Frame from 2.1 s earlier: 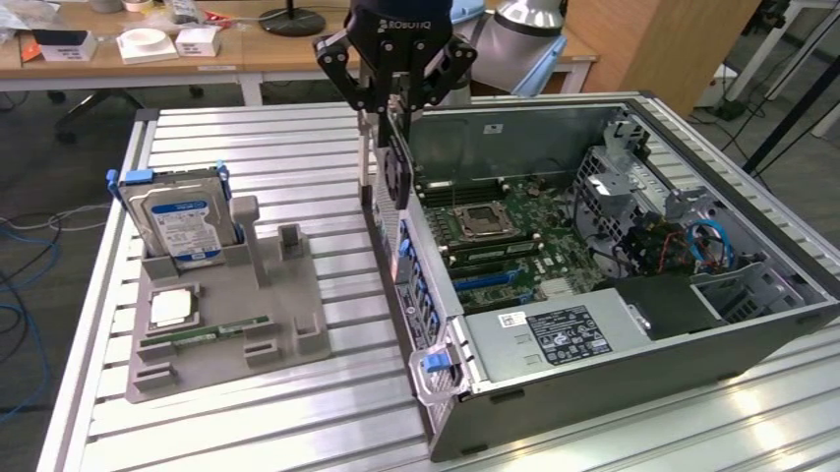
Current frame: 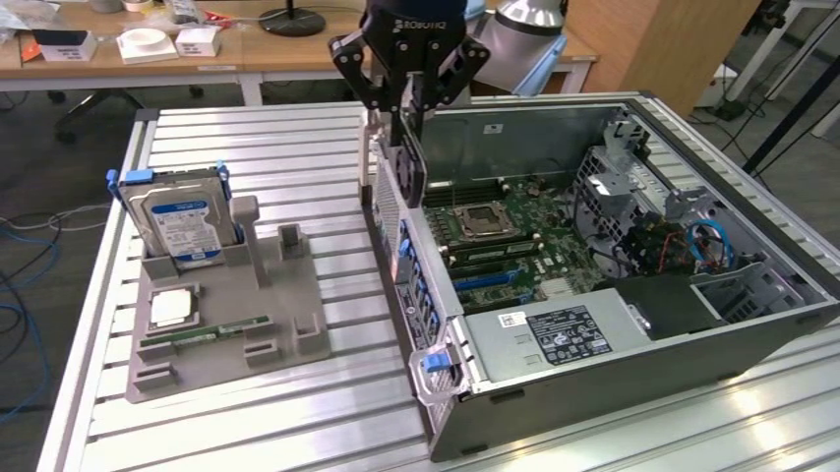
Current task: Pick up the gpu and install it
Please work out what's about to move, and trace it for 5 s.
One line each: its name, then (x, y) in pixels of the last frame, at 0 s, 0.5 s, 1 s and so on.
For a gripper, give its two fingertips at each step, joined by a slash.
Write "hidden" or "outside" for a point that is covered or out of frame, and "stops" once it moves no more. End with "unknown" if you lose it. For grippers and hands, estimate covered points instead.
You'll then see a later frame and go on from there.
graphics card: (402, 151) (407, 151) (415, 150) (423, 149) (427, 148) (430, 148) (434, 148) (437, 148) (440, 148) (442, 147) (450, 147)
gripper: (409, 140)/(393, 141) (414, 139)/(398, 141) (422, 139)/(406, 140) (429, 138)/(413, 139) (433, 138)/(417, 139) (436, 138)/(421, 139) (439, 138)/(424, 139) (442, 137)/(427, 139) (445, 137)/(430, 139) (448, 137)/(433, 138) (453, 137)/(438, 138)

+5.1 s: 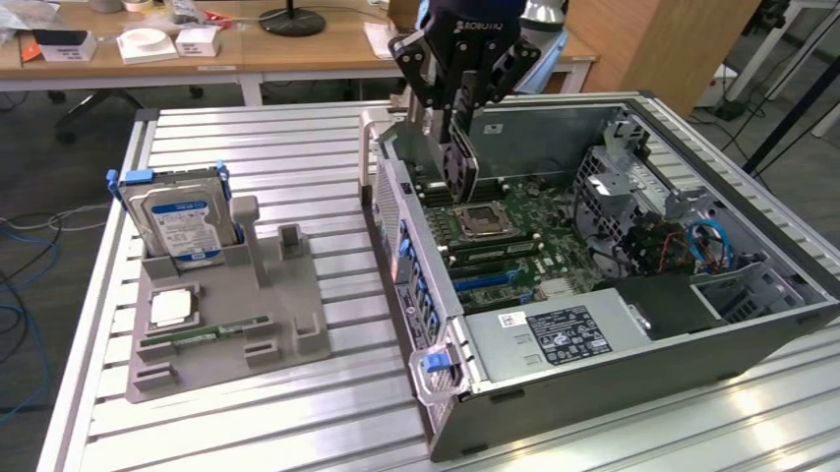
graphics card: (451, 147) (456, 146) (461, 145) (464, 145) (467, 145) (470, 144) (476, 143) (482, 143) (487, 143) (491, 142) (495, 142)
gripper: (455, 137)/(439, 138) (461, 136)/(446, 137) (464, 136)/(449, 137) (467, 136)/(452, 137) (471, 135)/(457, 137) (476, 135)/(462, 136) (482, 134)/(468, 136) (488, 134)/(473, 135) (494, 134)/(479, 135) (498, 133)/(484, 135) (502, 133)/(488, 134)

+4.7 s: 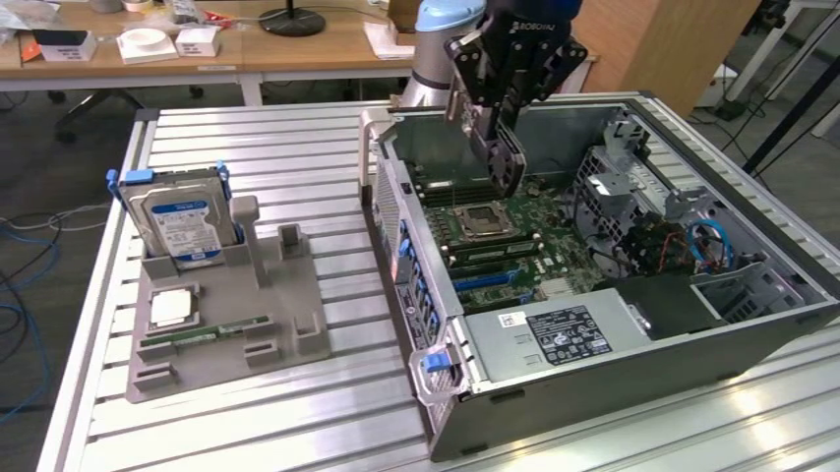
graphics card: (492, 142) (497, 141) (503, 140) (508, 139) (516, 138) (522, 137) (526, 136) (531, 136) (536, 136) (541, 135) (545, 134)
gripper: (500, 133)/(485, 134) (503, 133)/(489, 134) (509, 132)/(495, 134) (517, 132)/(503, 133) (524, 131)/(511, 132) (531, 131)/(518, 132) (537, 130)/(524, 132) (543, 130)/(530, 131) (548, 130)/(535, 131) (553, 129)/(540, 130) (557, 129)/(544, 130)

